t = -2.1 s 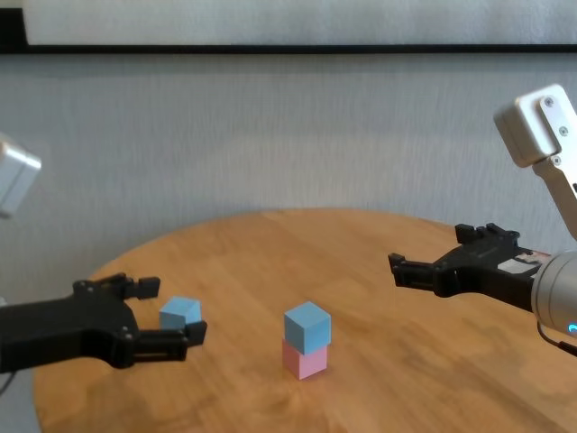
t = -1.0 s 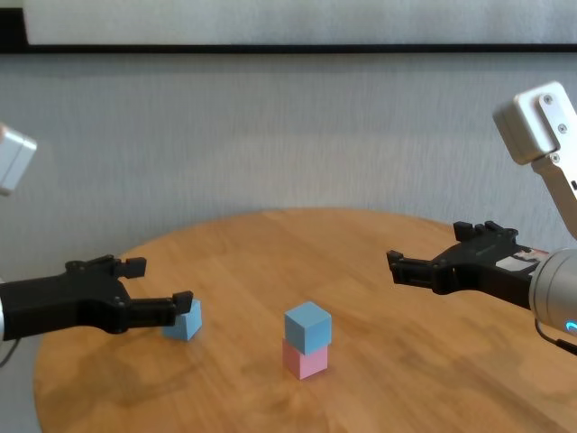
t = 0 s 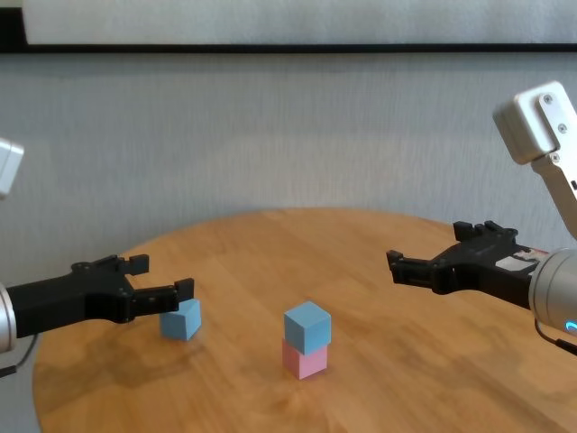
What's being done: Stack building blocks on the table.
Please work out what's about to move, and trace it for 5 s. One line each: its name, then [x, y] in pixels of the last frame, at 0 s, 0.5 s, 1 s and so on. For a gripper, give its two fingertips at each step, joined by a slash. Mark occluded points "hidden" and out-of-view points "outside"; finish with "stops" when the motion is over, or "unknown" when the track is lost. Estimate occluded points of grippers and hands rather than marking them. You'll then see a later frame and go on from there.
robot's left gripper: [149, 252]/[190, 275] [159, 257]/[199, 285] [167, 264]/[206, 297] [168, 263]/[210, 293] [168, 261]/[211, 290] [168, 262]/[211, 289] [167, 267]/[210, 294] [166, 276]/[209, 301] [165, 283]/[207, 307] [164, 287]/[206, 311] [163, 291]/[205, 314]

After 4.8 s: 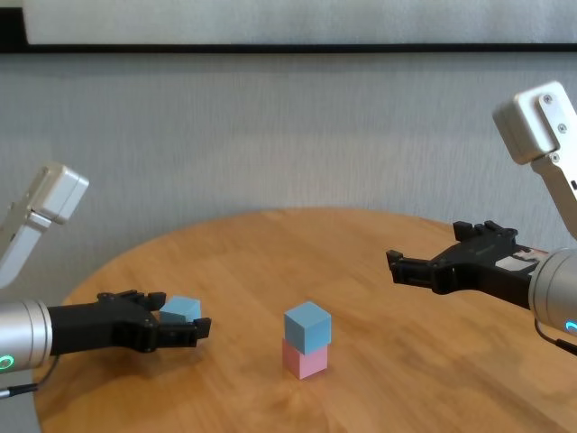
light blue cube: [180, 318] [180, 318] [180, 318] [180, 317] [176, 313] [172, 285] [193, 265] [230, 264] [252, 263] [265, 269] [284, 264]
robot's left gripper: [164, 290]/[205, 313] [162, 291]/[204, 314] [163, 292]/[204, 314] [168, 294]/[202, 312] [174, 295]/[197, 307] [173, 277]/[190, 287] [191, 236]/[208, 248] [234, 236]/[251, 249] [257, 245]/[274, 260] [270, 249]/[287, 264] [288, 248]/[306, 262]

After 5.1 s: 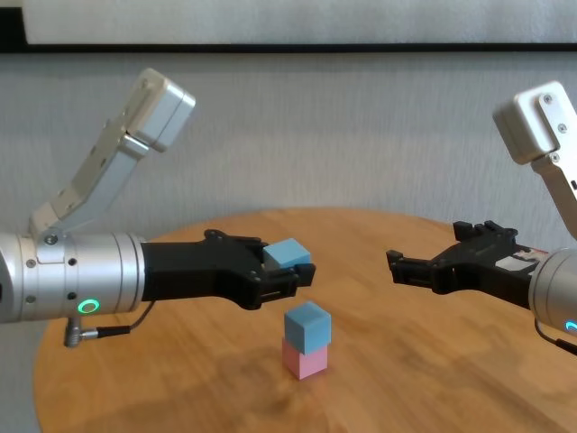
light blue cube: [288, 262] [294, 274] [299, 284] [300, 286] [300, 288] [301, 290] [301, 294] stops
robot's left gripper: [292, 248]/[309, 262] [305, 255]/[323, 270] [306, 264]/[323, 278] [306, 266]/[324, 280] [307, 268]/[324, 283] [307, 272]/[325, 286] [307, 271]/[330, 290] [306, 255]/[341, 285] [293, 219]/[335, 256] [214, 191]/[255, 223] [135, 188]/[177, 214]

